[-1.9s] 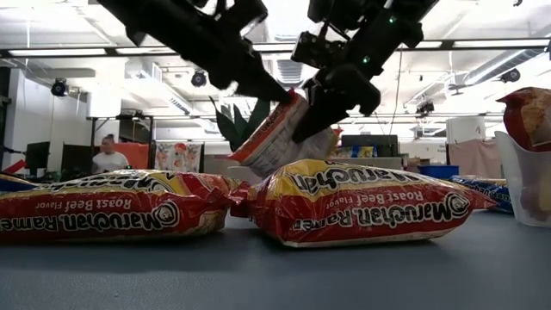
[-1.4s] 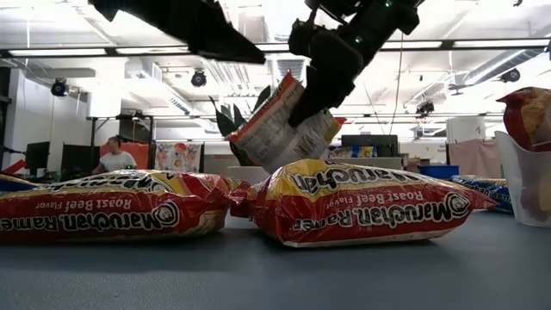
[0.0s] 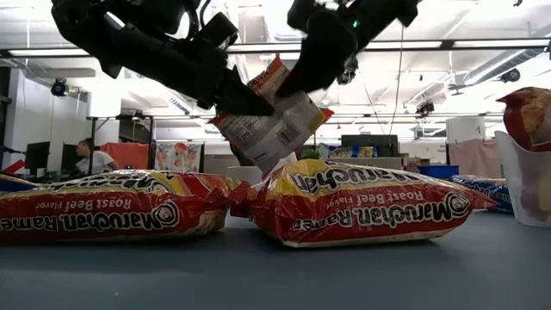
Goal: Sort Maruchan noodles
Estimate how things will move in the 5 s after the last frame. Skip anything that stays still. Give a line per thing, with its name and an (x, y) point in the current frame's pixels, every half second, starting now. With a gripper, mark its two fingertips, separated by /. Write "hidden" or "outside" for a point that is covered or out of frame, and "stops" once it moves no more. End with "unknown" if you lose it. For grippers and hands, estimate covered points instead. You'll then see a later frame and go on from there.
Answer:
orange ramen packet: (271, 117) (242, 50) (233, 31) (227, 19) (227, 20) (226, 23) (164, 14) (79, 26) (7, 26) hidden hidden
robot's left gripper: (268, 109)/(270, 109) (239, 45)/(239, 42) (224, 8)/(223, 3) (226, 5)/outside (225, 7)/outside outside outside outside outside outside outside
robot's right gripper: (277, 93)/(278, 98) (312, 6)/(306, 24) outside/(289, 14) outside/(250, 2) outside outside outside outside/(118, 3) outside outside outside

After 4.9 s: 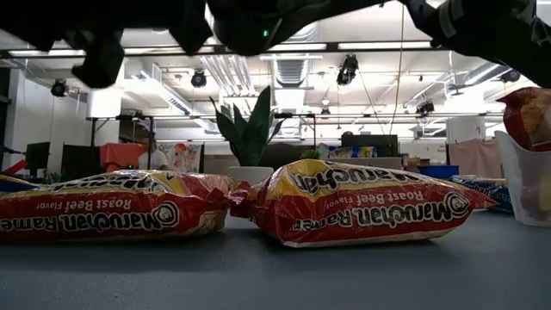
robot's left gripper: outside outside outside outside outside outside (199, 58)/(199, 27) (227, 51)/(237, 21) (172, 95)/(190, 85) (116, 140)/(133, 146) (102, 155)/(116, 165)
robot's right gripper: outside outside outside outside outside (103, 11)/(111, 18) (260, 41)/(258, 44) (356, 6)/(352, 9) (356, 51)/(355, 52) (366, 39)/(364, 40) (388, 25)/(385, 27)

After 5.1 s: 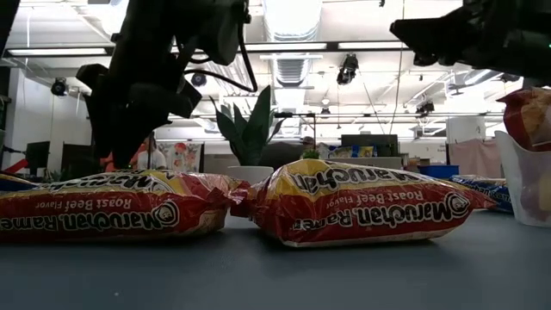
blue ramen packet: (36, 192) (36, 192) (47, 191) (74, 188) (100, 184) (171, 158) (280, 111) (302, 97) (291, 70) (297, 24) (311, 6)
robot's left gripper: (102, 155)/(116, 165) (91, 158)/(107, 170) (75, 172)/(83, 193) (53, 179)/(56, 202) (56, 194)/(56, 196) (190, 154)/(190, 155) (314, 77)/(315, 77) (318, 73)/(318, 73) (294, 48)/(294, 48) outside outside
robot's right gripper: (392, 25)/(389, 27) (399, 18)/(397, 20) (399, 18)/(396, 21) (399, 19)/(396, 21) (399, 19)/(396, 21) (399, 19)/(396, 21) (398, 18)/(395, 21) (382, 21)/(378, 24) (369, 36)/(365, 41) (358, 34)/(345, 54) outside/(333, 13)

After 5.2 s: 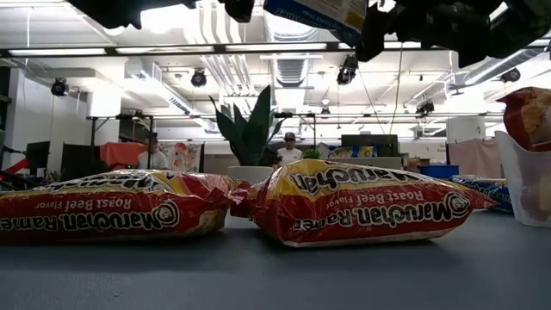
blue ramen packet: (317, 6) (319, 5) (321, 5) (321, 10) (319, 30) (334, 71) (340, 41) (345, 11) (345, 2) (342, 3) (335, 4)
robot's left gripper: outside outside outside (284, 7)/outside (244, 17)/(239, 4) (222, 29)/(228, 24) (257, 7)/outside (296, 17)/outside (305, 26)/outside (312, 26)/outside (313, 29)/outside
robot's right gripper: outside/(335, 4) outside outside outside (332, 22)/(328, 30) (349, 63)/(351, 62) (344, 52)/(347, 50) outside outside (346, 10)/outside (340, 2)/outside

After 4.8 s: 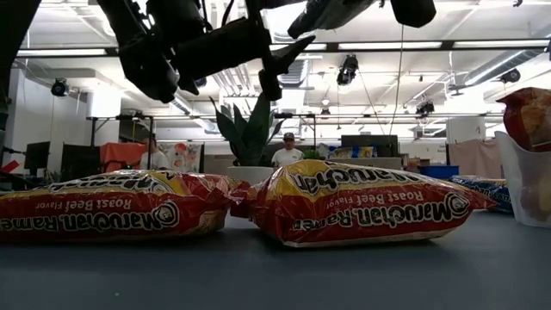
blue ramen packet: (336, 4) (335, 3) (334, 3) (332, 1) (325, 0) (322, 1) (329, 0) (335, 0) (342, 2) (350, 3) (349, 5)
robot's left gripper: (311, 33)/(305, 0) (315, 25)/outside (315, 20)/(312, 1) (314, 20)/(312, 2) (305, 13)/outside (298, 16)/(296, 6) (300, 6)/outside outside outside (312, 3)/outside (313, 5)/outside
robot's right gripper: (343, 1)/outside (340, 3)/outside (336, 6)/outside (337, 11)/outside (338, 9)/outside outside outside outside outside outside outside

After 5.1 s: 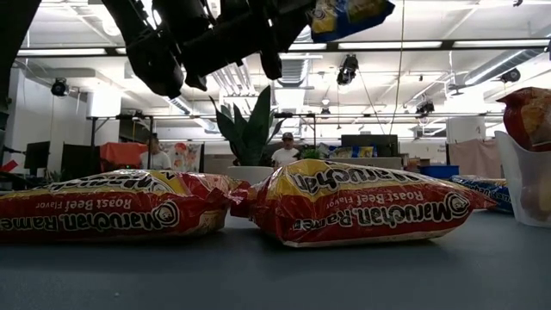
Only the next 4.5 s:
blue ramen packet: (349, 5) (348, 6) (350, 11) (356, 84) (359, 132) (353, 152) (348, 159) (351, 163) stops
robot's left gripper: (314, 6)/outside (313, 7)/outside (295, 14)/outside outside outside outside outside outside (268, 1)/outside (274, 9)/outside
robot's right gripper: outside outside outside (342, 60)/(342, 61) (348, 108)/(348, 108) (341, 135)/(342, 135) (338, 145)/(341, 145) (345, 139)/(350, 138) (361, 141)/(363, 141) (364, 120)/(364, 120)

